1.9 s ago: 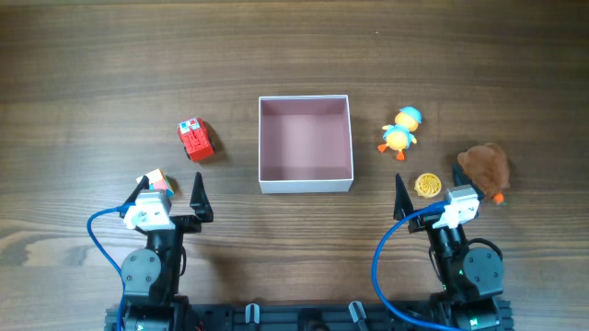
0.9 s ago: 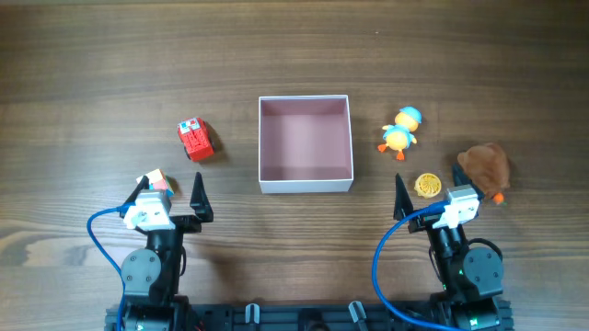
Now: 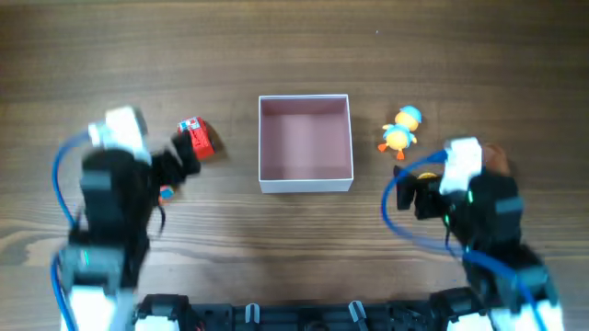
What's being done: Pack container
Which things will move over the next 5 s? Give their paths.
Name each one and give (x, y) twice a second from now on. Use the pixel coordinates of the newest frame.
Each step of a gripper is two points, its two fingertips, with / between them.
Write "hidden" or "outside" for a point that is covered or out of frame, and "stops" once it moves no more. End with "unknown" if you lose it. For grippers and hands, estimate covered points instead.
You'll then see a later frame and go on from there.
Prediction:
red toy truck: (196, 140) (196, 140) (196, 140) (196, 140) (196, 140) (200, 133) (217, 109) (236, 113) (256, 123) (275, 134) (271, 134)
robot's left gripper: (134, 147)/(186, 136) (152, 107)/(200, 95) (172, 141)/(213, 124) (176, 148)/(216, 132) (182, 145)/(210, 133) (187, 142)/(203, 136) (196, 117)/(214, 112) (274, 113)/(293, 114) (276, 129)/(294, 130) (266, 132)/(284, 133) (265, 133)/(283, 135)
robot's right gripper: (398, 169)/(447, 162) (391, 123)/(440, 123) (407, 122)/(457, 127) (407, 123)/(457, 128) (407, 124)/(457, 129) (407, 125)/(457, 129) (416, 121)/(466, 128) stops

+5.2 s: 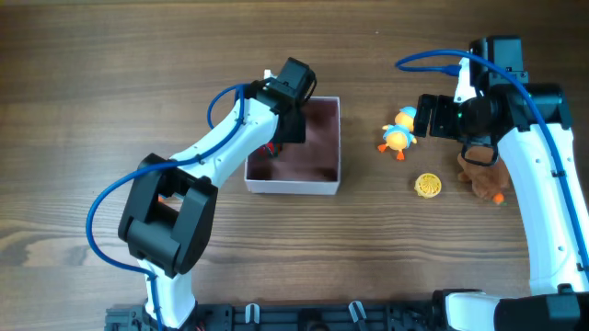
robot's left gripper: (258, 130)/(292, 132) (256, 124)/(297, 126) (303, 123)/(304, 123) (292, 124)/(292, 124) (287, 119)/(287, 119) (279, 114)/(279, 114) (208, 113)/(254, 112) (113, 188)/(147, 151) (142, 199)/(172, 168) (149, 194)/(169, 175) (152, 192)/(166, 177)

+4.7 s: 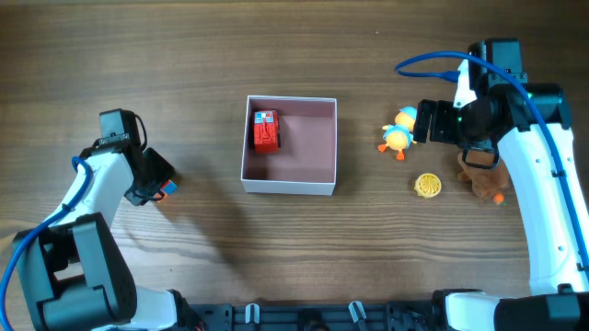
multicoloured puzzle cube: (159, 185) hidden hidden hidden hidden hidden hidden (299, 127) hidden hidden hidden
robot's left gripper: (152, 191)/(166, 177) (154, 198)/(170, 183) (244, 109)/(268, 106) (281, 124)/(302, 124) (285, 122)/(305, 122) (283, 122)/(306, 122) (283, 121)/(307, 122) (314, 112)/(314, 112) (324, 122)/(324, 122) (311, 118)/(311, 118) (304, 116)/(308, 117)

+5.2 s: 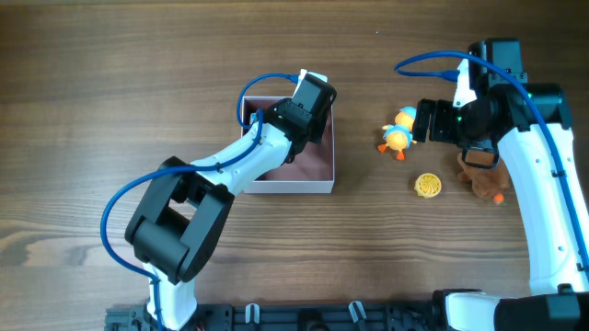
yellow toy duck with blue hat: (400, 132) (400, 132) (400, 132) (399, 132) (398, 131) (378, 129) (347, 125) (315, 122) (317, 125) (319, 128) (320, 129)
robot's left gripper: (302, 113)/(310, 116) (249, 109)/(282, 116) (148, 133)/(196, 114) (156, 134)/(202, 116) stops
robot's right gripper: (416, 127)/(466, 134) (416, 129)/(465, 138) (394, 99)/(435, 120) (379, 122)/(416, 141) (385, 130)/(406, 140) (395, 136)/(396, 136) (389, 114)/(390, 114) (314, 127)/(315, 127) (315, 134)/(316, 134) (316, 131)/(322, 131) (305, 132)/(333, 130)

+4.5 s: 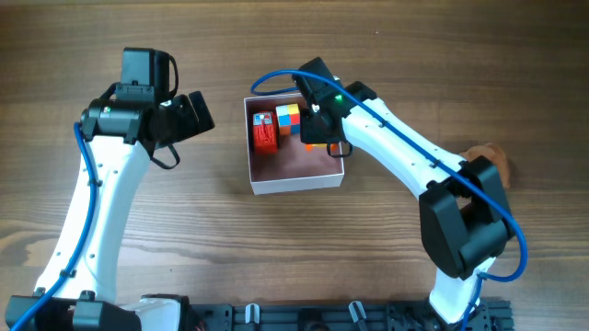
robot's right gripper: (316, 131)/(322, 131) (305, 132)/(333, 130) (328, 157)/(329, 157) (317, 159)/(318, 159) (322, 144)/(325, 144) (326, 162)/(328, 162) (351, 111)/(355, 111) (375, 152)/(379, 152) (342, 167)/(345, 166) (370, 153)/(381, 154) (492, 123)/(546, 138)

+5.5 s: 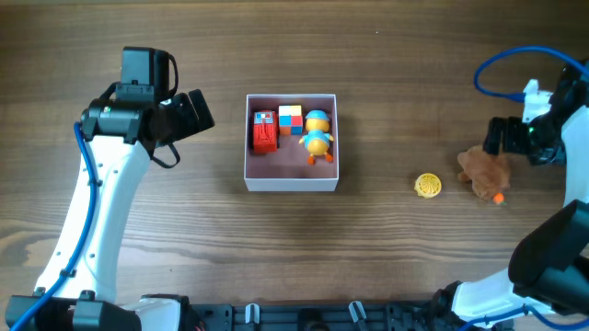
brown plush animal: (484, 171) (482, 170) (480, 165) (428, 162) (341, 161) (290, 160) (292, 160) (295, 161) (298, 162) stops
robot's left gripper: (156, 132)/(202, 114) (156, 130)/(202, 112) (156, 131)/(202, 113) (150, 129)/(196, 110) (111, 139)/(151, 110) stops
robot's right gripper: (487, 145)/(535, 152) (463, 166)/(503, 169) (480, 164)/(488, 165) (469, 136)/(476, 136) (298, 136)/(302, 131) (290, 159)/(293, 154) (287, 169)/(299, 148) (295, 165)/(298, 160) (289, 175)/(305, 146) (281, 135)/(281, 134) (251, 127)/(251, 127)

